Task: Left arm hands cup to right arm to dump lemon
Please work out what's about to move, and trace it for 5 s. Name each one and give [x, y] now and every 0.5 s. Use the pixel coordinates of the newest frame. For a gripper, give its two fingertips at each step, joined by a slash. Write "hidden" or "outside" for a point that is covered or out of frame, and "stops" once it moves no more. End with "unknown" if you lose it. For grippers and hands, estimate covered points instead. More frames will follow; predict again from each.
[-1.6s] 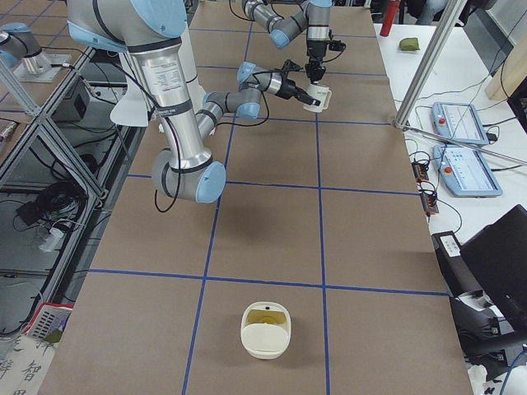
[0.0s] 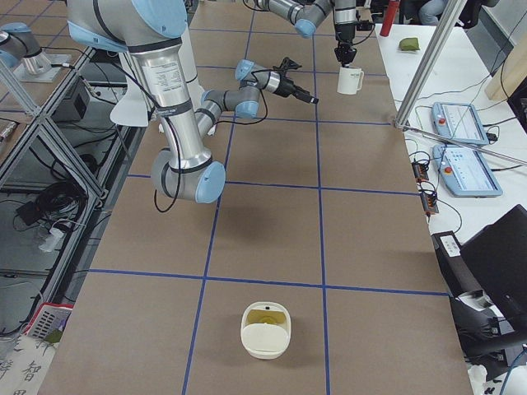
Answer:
white mug: [349, 81] [352, 65] [356, 50] [347, 39] [333, 30] [305, 28] [294, 36] [289, 42] stops
robot's left gripper: [344, 76]/[345, 77] [352, 64]/[352, 64] [353, 43]/[353, 44] [349, 32]/[349, 32] [324, 23]/[324, 24] [301, 23]/[302, 23] [292, 34]/[292, 34] [288, 38]/[288, 39] [286, 34]/[289, 41] [294, 23]/[294, 31] outside/[307, 6]
robot's right gripper: [310, 96]/[318, 102] [317, 103]/[327, 110] [332, 120]/[342, 130] [335, 139]/[345, 153] [320, 167]/[327, 187] [294, 190]/[300, 212] [290, 198]/[295, 220] [290, 200]/[295, 222] [291, 198]/[296, 220] [294, 198]/[299, 221] [297, 214]/[303, 238]

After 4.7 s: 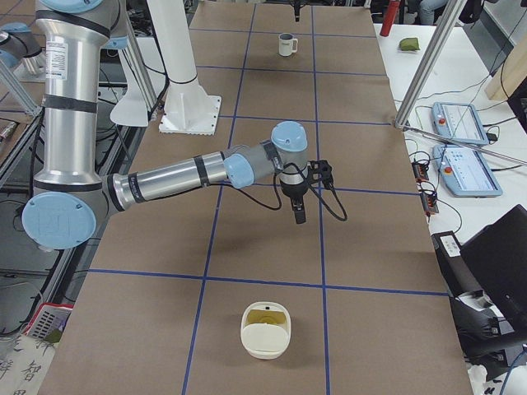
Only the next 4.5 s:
robot's left gripper: [300, 15]/[299, 23] outside outside stops
robot's right gripper: [296, 201]/[301, 224] [293, 226]/[298, 252] [268, 239]/[270, 268] [265, 243]/[266, 273] [268, 241]/[270, 270] [277, 241]/[278, 270] stops

